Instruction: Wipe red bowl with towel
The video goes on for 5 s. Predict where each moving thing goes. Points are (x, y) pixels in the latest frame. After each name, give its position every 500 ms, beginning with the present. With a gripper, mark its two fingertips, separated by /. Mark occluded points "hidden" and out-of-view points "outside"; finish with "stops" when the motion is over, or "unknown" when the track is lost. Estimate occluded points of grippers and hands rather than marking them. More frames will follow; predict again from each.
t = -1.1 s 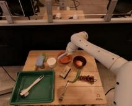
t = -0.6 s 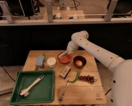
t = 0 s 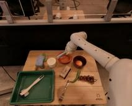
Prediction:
folded blue-gray towel: (61, 55) (60, 55) (60, 57) (61, 58) (61, 57) (61, 55) (60, 56) (60, 57) (62, 58) (61, 55) (61, 56)
robot's right gripper: (65, 54)/(65, 53) (63, 54)/(63, 54) (63, 56)/(63, 55) (63, 58)/(63, 57) (64, 57)/(64, 57) (64, 55)/(64, 54) (61, 56)/(60, 55) (61, 59)/(61, 58) (65, 58)/(65, 57) (64, 55)/(64, 55) (61, 56)/(61, 55)

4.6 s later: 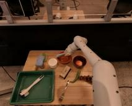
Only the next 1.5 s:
folded blue-gray towel: (61, 55) (61, 56) (61, 57) (61, 58)
robot's right gripper: (64, 55)/(64, 54) (60, 56)/(60, 56) (61, 58)/(61, 58) (65, 58)/(65, 57)

